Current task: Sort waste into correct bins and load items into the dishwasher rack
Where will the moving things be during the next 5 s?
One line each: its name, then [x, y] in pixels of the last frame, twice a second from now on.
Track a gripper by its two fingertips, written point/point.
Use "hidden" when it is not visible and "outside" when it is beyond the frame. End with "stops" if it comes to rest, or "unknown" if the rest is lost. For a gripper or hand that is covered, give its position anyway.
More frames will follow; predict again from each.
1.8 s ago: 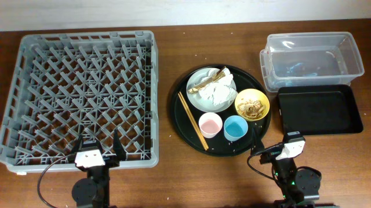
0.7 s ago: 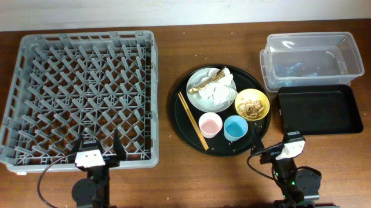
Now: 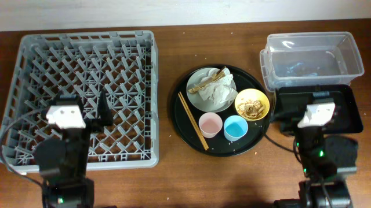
crumpled white napkin: [217, 89] [217, 89] [224, 79] [232, 66] [245, 59] [263, 61] [282, 63] [293, 64] stops
gold wrapper: [209, 81] [209, 81] [218, 76] [229, 69] [235, 65] hidden hidden hidden hidden hidden hidden
yellow bowl: [252, 105] [252, 105] [252, 105] [252, 105] [252, 105] [252, 104] [253, 104] [271, 96] [307, 83] [309, 95] [317, 81]
food scraps: [252, 108] [252, 108] [252, 108] [252, 108] [252, 108] [252, 108] [253, 107] [272, 99] [311, 90] [310, 116] [310, 115]
robot's left gripper: [62, 93]/[100, 91] [75, 51]/[109, 54] [91, 58]/[122, 62] stops
robot's right gripper: [276, 90]/[315, 86] [242, 70]/[269, 66] [209, 68]/[234, 79] [211, 86]/[222, 91] [299, 37]/[299, 37] [249, 60]/[271, 67] [232, 104]/[240, 104] [239, 90]/[239, 90] [302, 76]/[302, 76] [321, 89]/[321, 89] [327, 82]/[327, 83]

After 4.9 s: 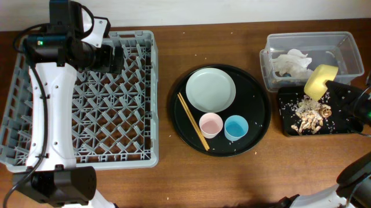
yellow bowl: [321, 82] [304, 79] [287, 76] [268, 91] [251, 107] stops
pink cup: [210, 125] [210, 125] [210, 125] [210, 125] [210, 125] [210, 125] [210, 125] [208, 118] [194, 86] [184, 58] [182, 53]
robot's left gripper: [91, 59]/[122, 63] [91, 59]/[122, 63] [91, 59]/[122, 63] [91, 59]/[122, 63] [91, 58]/[123, 62] [151, 69]/[175, 77] [189, 106]/[207, 110] [157, 95]/[175, 95] [153, 94]/[171, 94] [188, 61]/[189, 57] [195, 65]/[196, 62]
robot's right gripper: [327, 83]/[327, 83] [335, 83]/[335, 83] [319, 77]/[319, 77] [244, 102]/[245, 102] [233, 80]/[248, 81] [222, 82]/[247, 84] [228, 85]/[253, 87] [208, 110]/[224, 107] [208, 103]/[208, 103] [191, 54]/[191, 54] [190, 56]/[195, 53]

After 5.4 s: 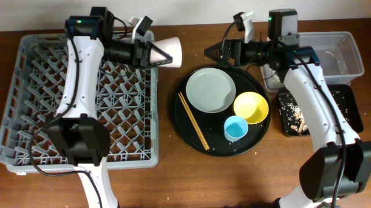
pink cup: [166, 53] [149, 70] [140, 82] [140, 86] [140, 90] stops
blue cup: [235, 128] [235, 128] [235, 126] [234, 122] [223, 105] [186, 50] [176, 56] [154, 79] [132, 103] [135, 108] [139, 113]
robot's left gripper: [167, 62]/[172, 60] [119, 80]/[136, 80] [124, 86]/[146, 88] [125, 67]/[153, 67] [139, 65]/[163, 63] [181, 46]/[183, 49] [188, 47]/[188, 49] [134, 67]/[149, 66] [122, 97]/[141, 99] [123, 106]/[150, 107] [143, 73]/[171, 77]
robot's right gripper: [205, 53]/[220, 50] [220, 67]/[243, 69] [220, 68]/[243, 70] [236, 108]/[254, 109] [234, 97]/[234, 97] [195, 45]/[195, 45] [186, 52]/[193, 43] [223, 55]/[239, 58] [231, 65]/[252, 71] [231, 68]/[253, 73] [251, 93]/[273, 99]

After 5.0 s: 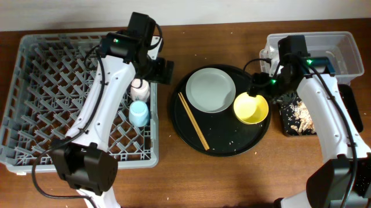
yellow bowl: [251, 107] [251, 107] [253, 110] [241, 102] [203, 79] [104, 38] [106, 49] [114, 55] [121, 61] [128, 66] [128, 66]
pale grey plate: [211, 90] [211, 90] [211, 90] [215, 89] [221, 89] [221, 89] [221, 89] [221, 89] [221, 89] [219, 87] [208, 73]
wooden chopstick: [192, 122] [192, 122] [192, 122] [193, 119] [194, 114] stops
robot's left gripper: [141, 74]/[170, 78] [214, 93]/[237, 106] [229, 106]/[237, 110] [244, 114]/[244, 115] [185, 69]/[185, 69] [97, 36]/[97, 36] [100, 48]/[100, 48] [110, 47]/[119, 52] [164, 49]/[186, 58] [194, 74]/[209, 77] [194, 87]/[205, 89]
robot's right gripper: [249, 92]/[271, 97] [290, 77]/[320, 91] [289, 79]/[320, 92] stops

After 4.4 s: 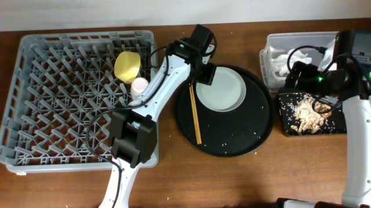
pale grey plate: [221, 89] [209, 75] [198, 62] [186, 48] [159, 63] [132, 78] [104, 92] stops
robot's left gripper: [196, 76]/[212, 80] [194, 85]/[205, 87] [199, 90]/[199, 90] [159, 38]/[159, 38] [76, 76]/[76, 76] [77, 69]/[77, 69] [88, 74]/[88, 74] [84, 82]/[84, 82] [83, 83]/[106, 86] [168, 76]/[184, 78] [193, 98]/[202, 98]

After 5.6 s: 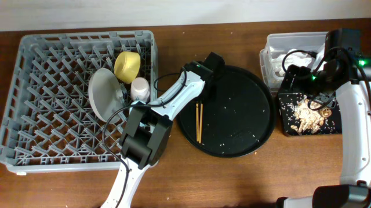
wooden chopstick: [201, 113] [162, 84] [128, 118] stops
wooden chopstick: [197, 111] [197, 111] [197, 111] [197, 111] [207, 111] [221, 111] [204, 110] [159, 107] [124, 107] [128, 119] [128, 119]
robot's left gripper: [203, 101]/[203, 101] [163, 61]/[163, 61] [117, 97]/[130, 97] [168, 77]/[181, 79] [189, 104]/[196, 105] [206, 97]/[219, 100] [220, 108]/[222, 108] [183, 69]/[183, 69] [126, 100]/[126, 100] [108, 83]/[139, 82] [103, 73]/[136, 70]
robot's right gripper: [283, 85]/[312, 97] [283, 84]/[312, 96] [283, 82]/[312, 94] [283, 83]/[312, 94] [283, 84]/[312, 96] [283, 84]/[312, 96] [283, 85]/[312, 97] [283, 85]/[312, 97] [283, 85]/[312, 96] [285, 87]/[314, 97] [313, 135]/[358, 143]

